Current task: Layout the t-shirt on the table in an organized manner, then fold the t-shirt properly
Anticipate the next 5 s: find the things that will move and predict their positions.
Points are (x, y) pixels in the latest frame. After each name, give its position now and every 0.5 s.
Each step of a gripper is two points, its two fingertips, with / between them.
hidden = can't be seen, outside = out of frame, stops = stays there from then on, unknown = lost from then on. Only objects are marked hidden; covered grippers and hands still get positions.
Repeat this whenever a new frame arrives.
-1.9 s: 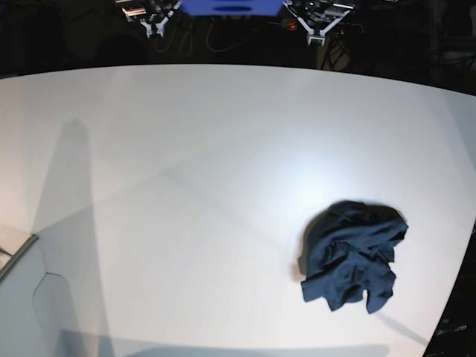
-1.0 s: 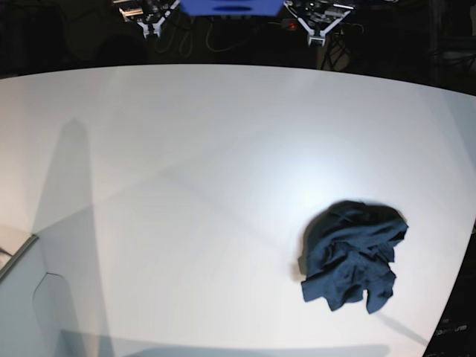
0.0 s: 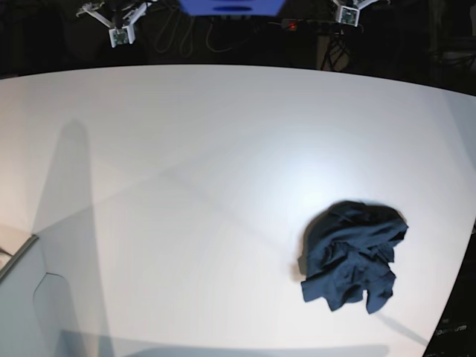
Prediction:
dark blue t-shirt: (351, 254) (351, 254) (351, 254) (351, 254) (351, 254) (351, 254) (351, 254) (356, 257) (316, 227) (287, 208) (262, 187)
robot's left gripper: (334, 14)/(334, 14) (370, 72)/(369, 72) (396, 157)/(377, 159) (427, 204)/(413, 215) (425, 216)/(411, 230) (405, 226)/(393, 241) (386, 223)/(385, 224) (392, 241)/(391, 241) (294, 268)/(293, 268) (213, 230)/(213, 229) (230, 198)/(201, 186)
robot's right gripper: (138, 28)/(137, 28) (131, 76)/(130, 76) (136, 124)/(117, 127) (142, 123)/(112, 127) (141, 116)/(112, 121) (142, 110)/(112, 114) (142, 110)/(112, 115) (142, 114)/(112, 118) (134, 113)/(104, 116) (111, 116)/(82, 118) (111, 116)/(82, 118)

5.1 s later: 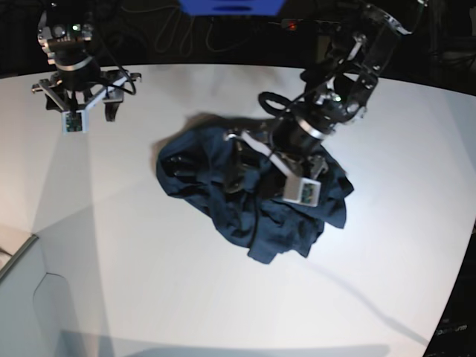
dark blue t-shirt: (257, 183) (257, 183) (257, 183) (257, 183) (257, 183) (257, 182) (258, 180) (310, 169) (346, 216) (344, 251) (384, 216)
robot's left gripper: (259, 194)/(229, 186) (357, 146)/(334, 154) (341, 162)/(318, 170) (325, 157)/(325, 157) (323, 152)/(323, 152) (334, 146)/(308, 154) (315, 150)/(314, 151) (397, 183)/(396, 184) (386, 315)/(385, 316) (425, 348)/(424, 348) outside
robot's right gripper: (112, 117)/(83, 119) (113, 118)/(84, 119) (112, 117)/(84, 119) (113, 116)/(84, 118) (113, 116)/(84, 118) (116, 117)/(87, 119) (120, 117)/(90, 120) (119, 125)/(90, 127) (117, 129)/(88, 131) stops

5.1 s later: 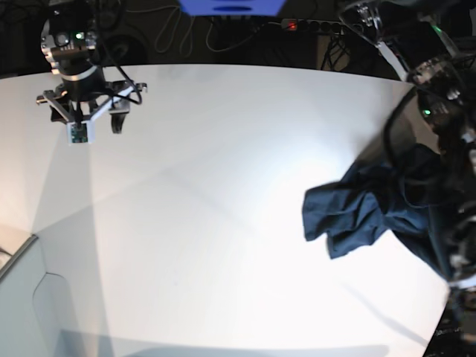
dark blue t-shirt: (394, 206) (345, 248) (268, 231) (268, 231) (268, 231) (268, 231) (261, 229) (242, 228) (211, 228) (206, 228) (206, 224)
robot's left gripper: outside outside (223, 320)/(199, 325) (414, 248)/(398, 262) (449, 173)/(436, 188) (445, 153)/(432, 168) (447, 157)/(434, 172) (455, 171)/(441, 186) (433, 174)/(417, 188) (327, 193)/(309, 201) (295, 198)/(278, 208)
robot's right gripper: (118, 129)/(89, 131) (118, 126)/(89, 128) (121, 127)/(91, 129) (188, 143)/(158, 150) (229, 170)/(201, 183) (251, 182)/(226, 199) (234, 182)/(231, 184) (155, 233)/(152, 235) (121, 264)/(117, 265) (125, 235)/(122, 235) (128, 210)/(124, 210)

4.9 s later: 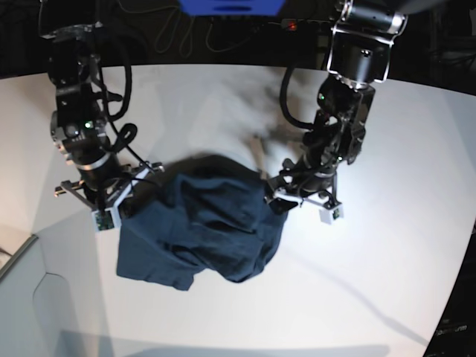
dark blue t-shirt: (205, 225) (212, 219) (264, 220) (260, 243) (257, 266) (265, 260) (273, 254) (274, 245) (271, 245) stops
robot's left gripper: (297, 197)/(279, 206) (312, 212)/(311, 213) (387, 259)/(386, 260) (389, 306)/(388, 306) (394, 325)/(393, 325) (444, 321)/(442, 322) (417, 310)/(415, 312) (418, 266)/(399, 286) (419, 188)/(400, 205) (413, 176)/(396, 193) (388, 179)/(388, 180)
robot's right gripper: (128, 215)/(124, 216) (125, 203)/(121, 203) (103, 228)/(99, 229) (97, 276)/(93, 276) (97, 271)/(93, 271) (81, 279)/(77, 279) (110, 312)/(107, 312) (121, 292)/(102, 294) (130, 259)/(108, 263) (137, 198)/(116, 203) (164, 163)/(143, 169)

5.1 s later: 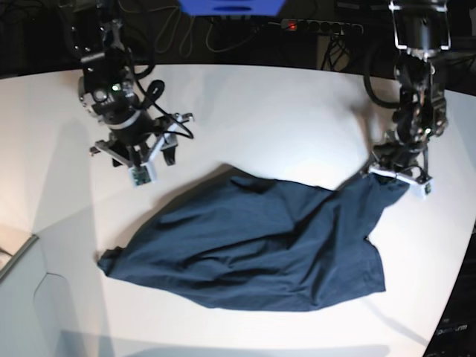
dark blue t-shirt: (269, 245) (272, 232) (277, 224) (277, 218) (276, 210) (275, 215) (274, 219) stops
robot's left gripper: (385, 179)/(384, 180) (406, 169)/(405, 170) (409, 152)/(408, 152) (408, 147)/(407, 147) (409, 151)/(408, 152) (405, 160)/(404, 161) (397, 171)/(397, 172) (407, 159)/(394, 181) (391, 140)/(379, 162) (394, 128)/(382, 150) (397, 149)/(391, 163)
robot's right gripper: (172, 163)/(151, 169) (205, 169)/(179, 176) (226, 168)/(201, 175) (216, 185)/(214, 186) (155, 202)/(153, 203) (139, 194)/(137, 194) (163, 228)/(153, 231) (156, 222)/(128, 228) (158, 187)/(131, 194) (159, 179)/(132, 185) (158, 178)/(131, 185)

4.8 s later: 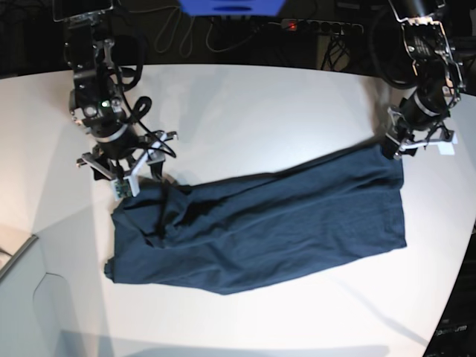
dark blue t-shirt: (274, 221) (274, 221) (274, 221) (274, 221) (274, 221) (266, 213) (255, 200) (257, 187) (255, 182) (255, 201) (259, 236)
robot's left gripper: (395, 143)/(388, 156) (394, 143)/(388, 157) (390, 149)/(389, 150) (401, 168)/(401, 168) (404, 168)/(404, 168) (418, 165)/(417, 166) (414, 146)/(414, 146) (427, 120)/(427, 120) (406, 94)/(406, 94) (427, 147)/(427, 147) (411, 286)/(411, 287)
robot's right gripper: (158, 178)/(131, 185) (158, 178)/(131, 185) (158, 170)/(132, 177) (184, 177)/(159, 186) (179, 203)/(165, 207) (139, 198)/(138, 198) (112, 134)/(111, 135) (115, 116)/(114, 116) (99, 113)/(98, 113) (98, 141)/(97, 141) (100, 271)/(99, 272)

